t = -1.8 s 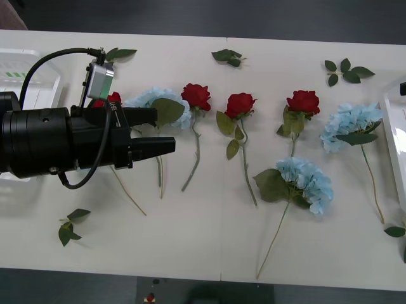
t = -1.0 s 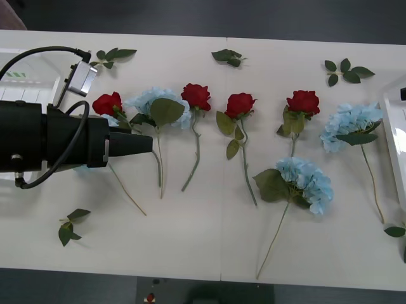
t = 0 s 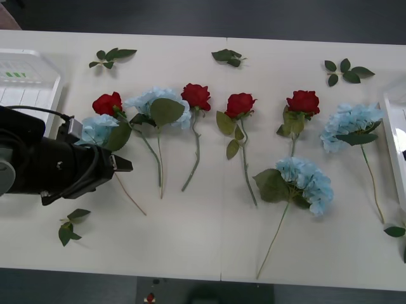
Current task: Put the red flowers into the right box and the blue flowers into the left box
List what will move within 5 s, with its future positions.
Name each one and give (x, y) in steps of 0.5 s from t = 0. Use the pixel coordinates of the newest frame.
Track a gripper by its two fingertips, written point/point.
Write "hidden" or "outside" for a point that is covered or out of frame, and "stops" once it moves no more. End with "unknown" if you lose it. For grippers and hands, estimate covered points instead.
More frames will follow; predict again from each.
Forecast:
blue hydrangea: (104, 151) (104, 151) (105, 150) (104, 150) (104, 151) hidden hidden hidden (7, 99) stops
blue hydrangea: (355, 142) (355, 142) (355, 142) (355, 142) (355, 142) (360, 130) (365, 118) (370, 106) (350, 68) (317, 40) (276, 30)
left gripper: (114, 167)/(133, 167) (107, 166)/(124, 156) (107, 168)/(122, 160) (107, 167)/(116, 162) (108, 166)/(111, 165) outside outside outside outside (56, 68)/(75, 39) (107, 81)/(126, 53)
right gripper: (403, 155)/(405, 158) (391, 161)/(403, 163) (363, 166)/(381, 166) (350, 167)/(370, 166) (336, 168)/(359, 167) (345, 158)/(361, 158) (353, 148)/(363, 149) (362, 139)/(365, 140) (332, 110)/(334, 112) (299, 58)/(301, 61) (260, 23)/(262, 27)

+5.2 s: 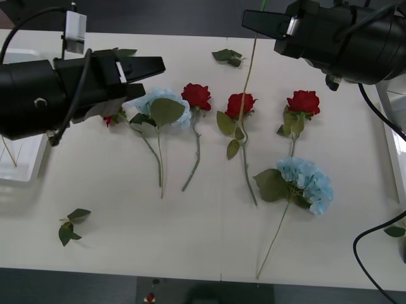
blue hydrangea: (257, 32) (226, 31) (222, 29) (209, 27) (150, 17) hidden hidden hidden hidden hidden hidden
left gripper: (144, 91)/(164, 64) (212, 85)/(240, 63) (229, 85)/(245, 74) (224, 75)/(226, 72) (174, 51)/(176, 48) (70, 65)/(71, 62) outside outside outside (13, 129)/(24, 125) (39, 124)/(52, 119)
right gripper: (243, 18)/(245, 22) (213, 3)/(215, 7) (208, 2)/(210, 6) (208, 2)/(211, 6) (206, 0)/(217, 8) (216, 2)/(232, 14) (244, 34)/(261, 45) (280, 84)/(295, 91) (295, 109)/(310, 113) (297, 115)/(311, 118) (295, 121)/(310, 123)

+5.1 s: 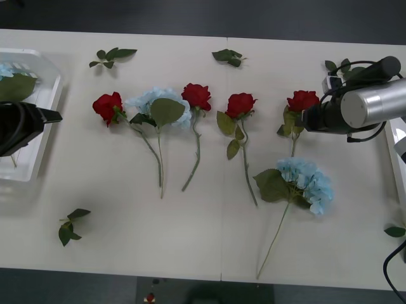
red rose: (299, 122) (297, 122) (296, 124) (300, 125) (314, 106) (345, 87) (382, 131) (404, 166) hidden hidden hidden
red rose: (122, 123) (122, 123) (122, 123) (122, 123) (122, 123) (122, 123) (121, 127) (117, 116) (131, 85) (180, 64) (235, 51)
left gripper: (48, 122)/(62, 117) (93, 132)/(105, 123) (112, 133)/(124, 120) (118, 134)/(132, 118) (122, 134)/(136, 119) (124, 134)/(137, 121) (125, 132)/(132, 125) (121, 119)/(124, 116) (133, 91)/(136, 88) (184, 69)/(187, 67) (243, 56)/(246, 53)
right gripper: (294, 122)/(310, 124) (287, 127)/(304, 128) (286, 130)/(300, 131) (295, 133)/(300, 133) (313, 115)/(316, 115) (353, 93)/(356, 94) outside outside outside outside outside

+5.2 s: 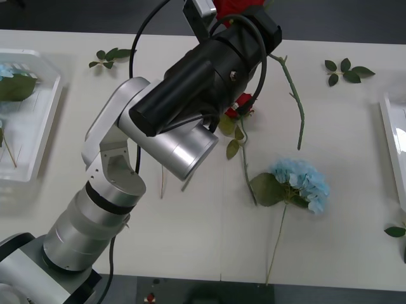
red rose: (257, 46) (256, 43) (255, 40) (254, 38) (254, 38) (254, 38) (266, 38) (285, 38) (334, 32) (392, 28) hidden
left gripper: (266, 51)/(270, 48) (264, 46)/(267, 44) (261, 42)/(264, 39) (259, 38)/(262, 35) (259, 38)/(262, 35) (259, 38)/(262, 35) (258, 36)/(266, 25) (256, 33)/(272, 7) (228, 32)/(246, 0) (188, 59)/(204, 33) (158, 115)/(171, 100)
right gripper: outside outside outside (314, 69)/(317, 66) (291, 69)/(293, 69) (285, 71)/(289, 71) (295, 69)/(298, 70) (311, 68)/(313, 69) outside outside outside

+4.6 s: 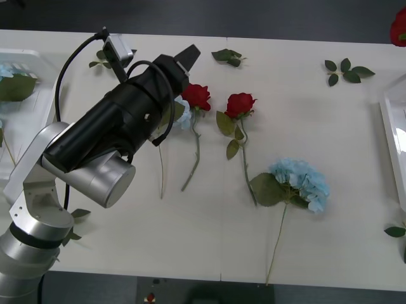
blue hydrangea: (159, 123) (159, 123) (159, 123) (159, 123) (159, 123) (159, 123) (162, 122) (101, 95) (35, 88) (6, 104) (18, 116)
left gripper: (181, 73)/(197, 49) (152, 125)/(164, 113) (132, 148)/(145, 144) (153, 143)/(171, 140) (155, 141)/(175, 139) (155, 143)/(172, 142) (157, 143)/(166, 142) (101, 122)/(105, 122) outside outside (5, 129)/(13, 129)
right gripper: outside outside outside outside outside (402, 127)/(405, 130) (362, 140)/(376, 140) (315, 169)/(335, 166) (289, 198)/(308, 193) (268, 217)/(290, 213) (260, 218)/(283, 214)

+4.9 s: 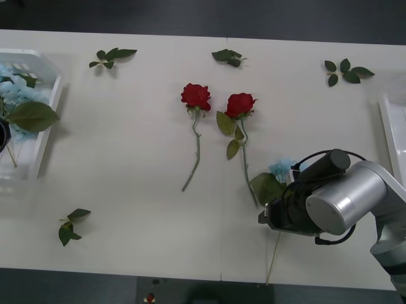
blue hydrangea: (291, 199) (291, 199) (291, 199) (288, 177) (285, 148) (283, 100) (280, 57) (272, 35) (265, 29) (262, 27) (258, 25)
left gripper: (0, 134)/(6, 134) (25, 109)/(39, 106) (65, 87)/(84, 81) (121, 97)/(142, 91) (168, 113)/(190, 108) (168, 114)/(185, 104) (193, 127)/(212, 117) (224, 139)/(251, 133) (237, 132)/(261, 128) (243, 116)/(259, 112) (249, 99)/(256, 96)
right gripper: (258, 219)/(283, 214) (267, 217)/(284, 215) (278, 216)/(285, 215) (285, 199)/(289, 199) (285, 177)/(289, 177) (271, 141)/(273, 142) (259, 94)/(262, 97) (253, 45)/(256, 48) (252, 22)/(252, 28) (253, 15)/(249, 26) (253, 8)/(246, 23)

